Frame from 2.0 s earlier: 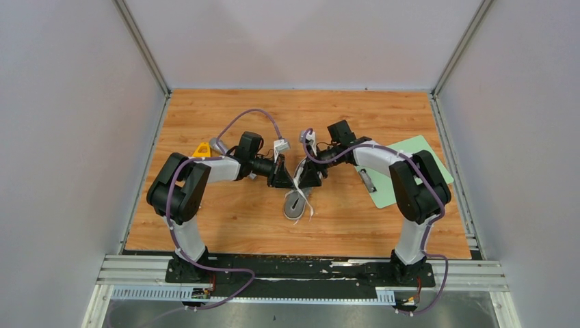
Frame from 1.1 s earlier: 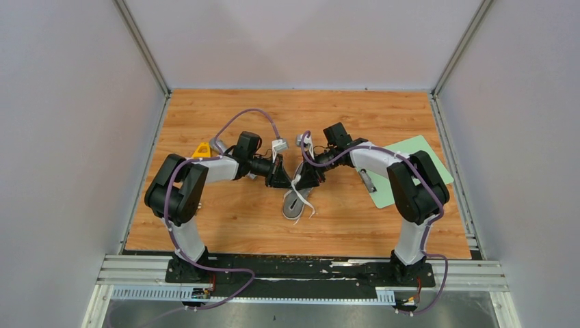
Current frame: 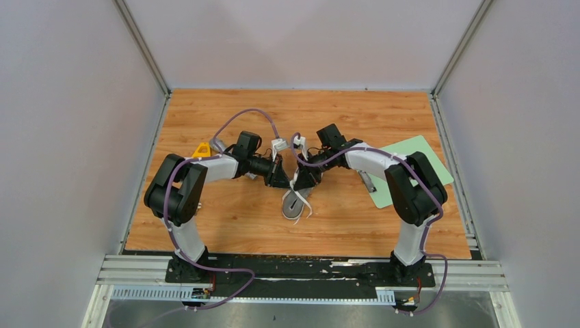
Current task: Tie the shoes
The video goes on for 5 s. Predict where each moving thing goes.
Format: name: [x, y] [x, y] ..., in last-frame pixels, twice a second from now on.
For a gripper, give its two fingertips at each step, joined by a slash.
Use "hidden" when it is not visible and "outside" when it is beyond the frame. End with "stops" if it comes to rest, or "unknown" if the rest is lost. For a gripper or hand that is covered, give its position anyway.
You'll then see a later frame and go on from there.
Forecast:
robot's right gripper: [294, 189]/[294, 188] [296, 186]/[296, 185] [296, 185]/[296, 185] [297, 186]/[297, 185] [298, 188]/[299, 187] [311, 186]/[313, 182] [307, 177]/[309, 174] [301, 182]/[302, 177] [299, 185]/[300, 181] [298, 187]/[298, 184] [297, 190]/[297, 189]

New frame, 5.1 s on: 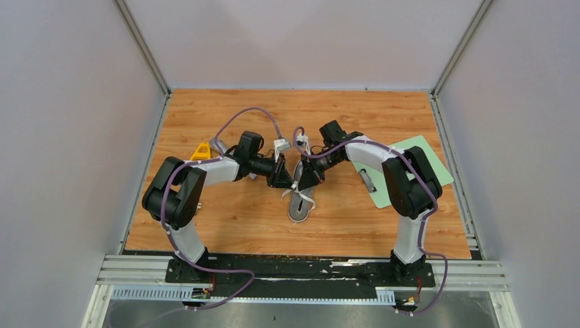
robot's left gripper: [296, 187]/[296, 188] [294, 188]/[295, 191] [289, 178]/[291, 181] [294, 181]/[297, 185] [293, 184]/[302, 189] [299, 186]/[299, 186] [291, 186]/[291, 186] [282, 195]/[282, 195] [275, 198]/[275, 198] [283, 193]/[283, 193] [283, 193]/[283, 193]
robot's right gripper: [297, 190]/[297, 189] [299, 188]/[300, 188] [300, 183]/[300, 182] [302, 181]/[303, 181] [302, 181]/[302, 180] [302, 181]/[302, 180] [304, 182]/[304, 182] [315, 186]/[315, 186] [325, 183]/[325, 183] [304, 185]/[308, 182] [299, 183]/[305, 181]

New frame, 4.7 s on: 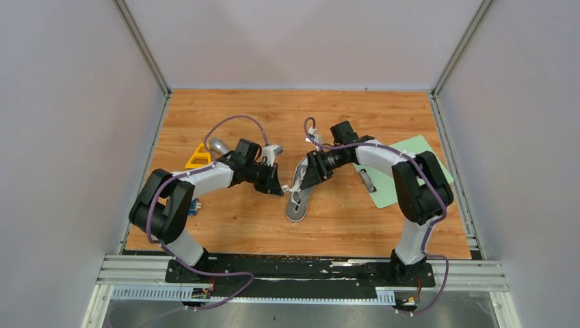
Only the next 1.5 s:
robot's left gripper: [283, 193]/[283, 193] [284, 192]/[284, 192] [275, 191]/[275, 191] [271, 193]/[271, 193]
robot's right gripper: [301, 187]/[305, 185] [300, 183]/[303, 182] [318, 186]/[318, 186] [322, 188]/[323, 188]

